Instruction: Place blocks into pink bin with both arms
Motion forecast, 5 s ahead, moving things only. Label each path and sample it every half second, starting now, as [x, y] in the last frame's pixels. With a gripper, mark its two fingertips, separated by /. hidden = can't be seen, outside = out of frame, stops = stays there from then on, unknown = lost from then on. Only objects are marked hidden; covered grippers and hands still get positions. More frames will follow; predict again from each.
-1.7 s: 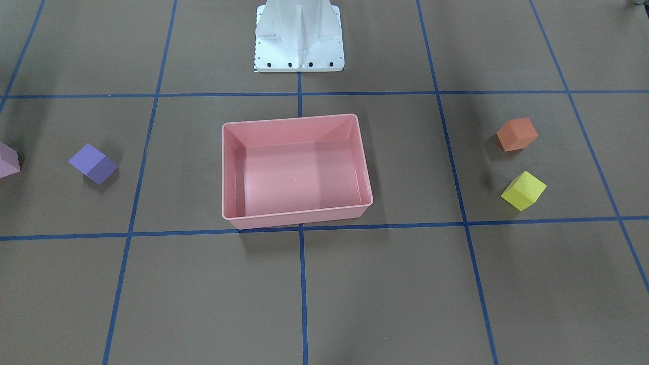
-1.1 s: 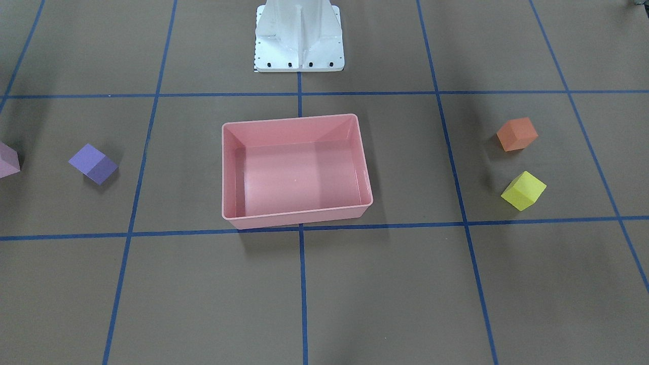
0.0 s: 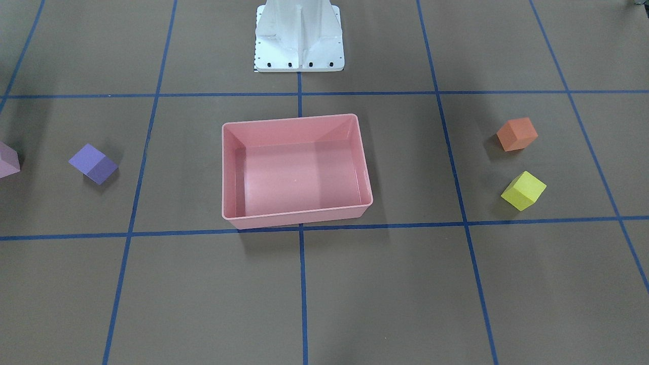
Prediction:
orange block: [517, 134] [517, 134] [517, 134] [517, 134] [517, 134] [522, 126] [518, 119] [498, 110] [465, 105] [414, 108] [362, 110]
robot's left gripper: outside [611, 124]/[579, 125] [557, 129]/[526, 132] [543, 130]/[512, 134] [535, 131]/[504, 135] [526, 131]/[506, 133] [539, 115]/[520, 116] [525, 101]/[506, 102] [465, 99]/[445, 102] [379, 98]/[357, 100] [355, 108]/[332, 110]
robot's right gripper: outside outside outside outside outside outside outside [5, 152]/outside [61, 164]/[27, 158] [85, 166]/[53, 157] [98, 162]/[67, 154]

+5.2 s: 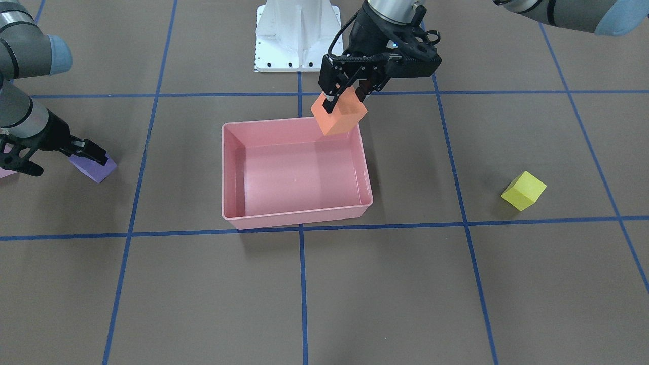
orange block: [339, 112] [333, 113] [327, 121] [320, 135] [314, 148] stops
purple block: [93, 163] [93, 160] [76, 160] [48, 161] [21, 162] [83, 159] [172, 154] [229, 154] [252, 157] [271, 170] [274, 204]
robot's left gripper: [351, 110]/[327, 112] [345, 113]/[321, 115] [330, 111]/[307, 114] [299, 130]/[276, 133] [303, 142]/[268, 149] [323, 128]/[285, 134] [419, 149]/[377, 156] [531, 170]/[486, 174] [582, 166]/[539, 174] [595, 169]/[560, 184] [558, 185]/[530, 204]
robot's right gripper: [104, 162]/[72, 154] [105, 164]/[78, 157] [98, 164]/[77, 159] [58, 170]/[39, 164] [16, 167]/[0, 164] [44, 164]/[27, 164] [172, 157]/[149, 159] [264, 147]/[240, 151] [286, 151]/[262, 156] [284, 161]/[258, 165] [288, 158]/[252, 164]

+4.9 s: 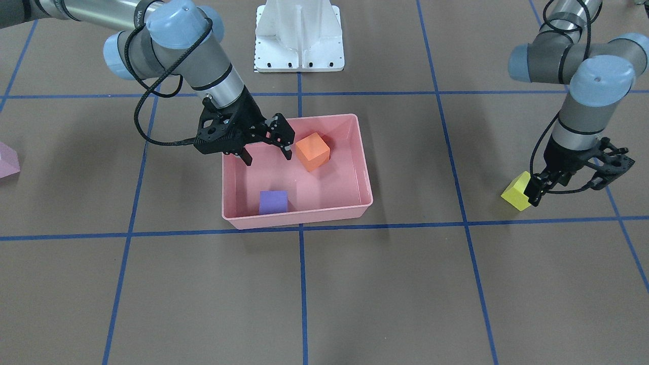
yellow block: [523, 191] [524, 191] [524, 191] [523, 192] [518, 197] [514, 202] [446, 189] [382, 176] [349, 174] [316, 172] [286, 167]
robot's left gripper: [561, 185]/[533, 203] [547, 180]/[521, 199] [538, 178]/[513, 196] [532, 183]/[516, 196] [543, 193]/[528, 206] [524, 193]/[508, 207] [456, 179]/[438, 192] [391, 166]/[371, 178] [354, 168]/[333, 179] [337, 168]/[316, 179] [294, 159]/[273, 171]
robot's right gripper: [288, 159]/[252, 164] [286, 160]/[249, 166] [276, 169]/[238, 175] [229, 188]/[187, 194] [85, 204]/[42, 212] [1, 194]/outside outside outside [5, 162]/outside [6, 154]/outside [2, 154]/outside

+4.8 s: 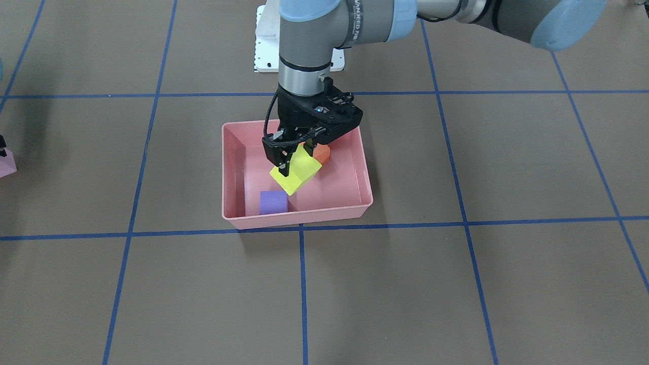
yellow block: [296, 170] [271, 161] [247, 151] stops
light pink block: [1, 160] hidden hidden hidden hidden [199, 176] [232, 168] [269, 159] [282, 156] stops
robot's left gripper: [307, 163]/[287, 175] [285, 153]/[264, 165] [282, 131]/[248, 147] [334, 127]/[295, 143] [451, 144]/[408, 155] [535, 150]/[488, 155] [576, 154]/[530, 153] [601, 147]/[557, 149] [638, 147]/[593, 148] outside outside
robot's right gripper: [3, 153]/outside outside outside outside [59, 187]/[32, 193] [204, 174]/[177, 176] [274, 148]/[248, 151] [285, 142]/[254, 146] [210, 166]/[170, 171] [48, 180]/[3, 190] outside

